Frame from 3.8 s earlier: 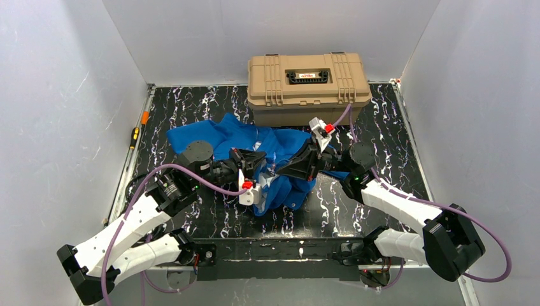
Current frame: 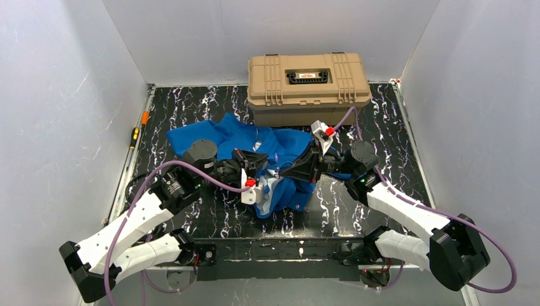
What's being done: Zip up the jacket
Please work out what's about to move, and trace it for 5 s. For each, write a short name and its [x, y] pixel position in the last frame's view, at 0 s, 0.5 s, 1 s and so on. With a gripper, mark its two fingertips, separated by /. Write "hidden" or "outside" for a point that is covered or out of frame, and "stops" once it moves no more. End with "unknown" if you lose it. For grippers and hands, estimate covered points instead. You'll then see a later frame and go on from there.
left gripper: [268, 156]/[267, 159] [269, 154]/[268, 158] [269, 153]/[268, 156] [269, 153]/[268, 156] [269, 153]/[268, 156] [269, 154]/[268, 157] [269, 154]/[268, 158] [269, 156]/[268, 160] [268, 161]/[267, 164] [267, 167]/[265, 170] [265, 172]/[263, 175]

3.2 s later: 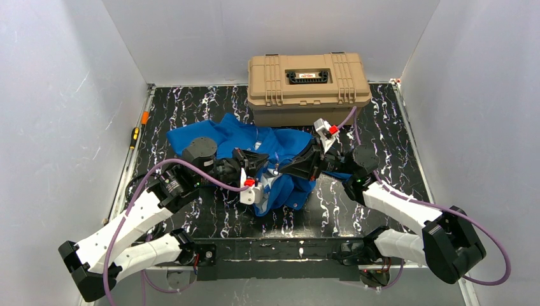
left gripper: [269, 155]/[268, 158] [269, 157]/[268, 160] [268, 163]/[267, 166] [266, 169]/[265, 172] [263, 172]/[262, 176] [259, 172]/[257, 178] [258, 175]/[256, 181] [260, 179]/[257, 186] [261, 182]/[257, 192] [260, 177]/[256, 186] [260, 172]/[256, 181]
right gripper: [278, 170]/[278, 172] [280, 171]/[281, 174] [280, 175]/[281, 177] [279, 178]/[281, 181] [279, 181]/[281, 184] [279, 183]/[280, 186] [280, 182]/[281, 185] [281, 179]/[283, 181] stops

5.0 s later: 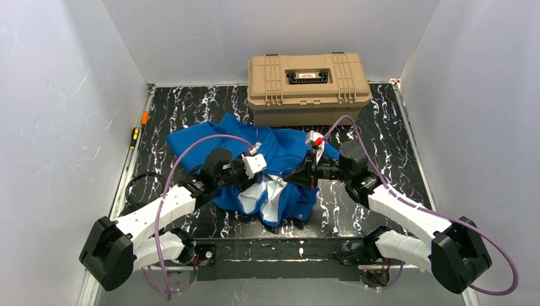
blue jacket: [254, 167] [254, 167] [254, 167] [254, 167] [254, 167] [254, 166] [253, 165] [254, 156] [256, 148] [264, 160] [268, 163]
left gripper: [260, 172]/[256, 181] [261, 174]/[258, 182] [262, 175]/[260, 183] [262, 175]/[259, 183] [261, 175]/[258, 182] [259, 167]/[257, 172] [256, 158]/[256, 162] [251, 128]/[250, 132] [245, 98]/[245, 102] [257, 131]/[256, 135] [264, 132]/[263, 134]
right gripper: [283, 178]/[284, 181] [284, 179]/[285, 181] [284, 179]/[286, 182] [284, 179]/[286, 182] [284, 179]/[286, 182] [283, 178]/[285, 181] [283, 176]/[284, 179] [288, 148]/[288, 151] [293, 118]/[293, 122] [284, 151]/[285, 154] [277, 154]/[279, 156]

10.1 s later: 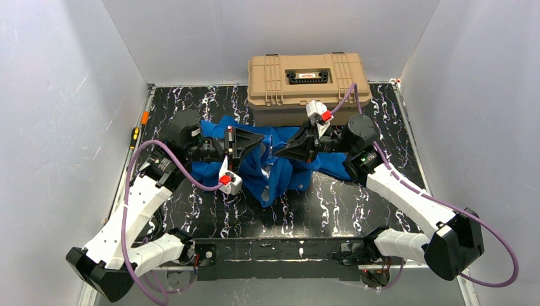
left gripper: [264, 136]/[263, 139] [264, 139]/[263, 142] [263, 142]/[262, 145] [263, 146]/[262, 148] [263, 150]/[262, 153] [263, 154]/[262, 157] [263, 158]/[262, 160] [264, 158]/[263, 161] [265, 159]/[264, 162] stops
right gripper: [274, 153]/[276, 156] [274, 154]/[276, 157] [274, 156]/[276, 158] [273, 159]/[274, 162] [271, 163]/[273, 165] [272, 167]/[274, 169] stops

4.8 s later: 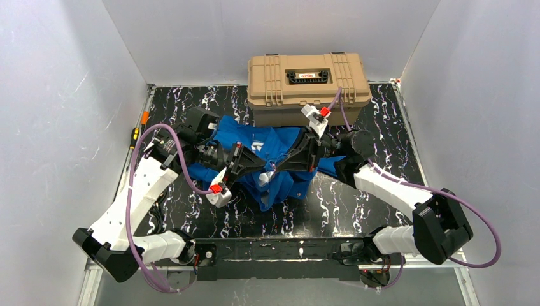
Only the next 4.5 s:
blue jacket: [266, 160] [265, 161] [265, 161] [265, 162] [261, 164] [258, 166] stops
left gripper: [267, 162]/[266, 165] [267, 162]/[267, 164] [267, 164]/[266, 166] [266, 166]/[265, 169] [264, 165]/[262, 177] [261, 165]/[258, 184] [267, 174]/[264, 195] [273, 184]/[270, 204] [275, 187]/[271, 209] [277, 189]/[272, 212]
right gripper: [275, 167]/[277, 170] [270, 177]/[271, 179] [273, 174]/[275, 177] [278, 172]/[279, 174] [279, 174]/[280, 177] [280, 177]/[282, 179] [280, 178]/[282, 180] [280, 176]/[281, 178] [278, 170]/[280, 173] [278, 167]/[279, 170]

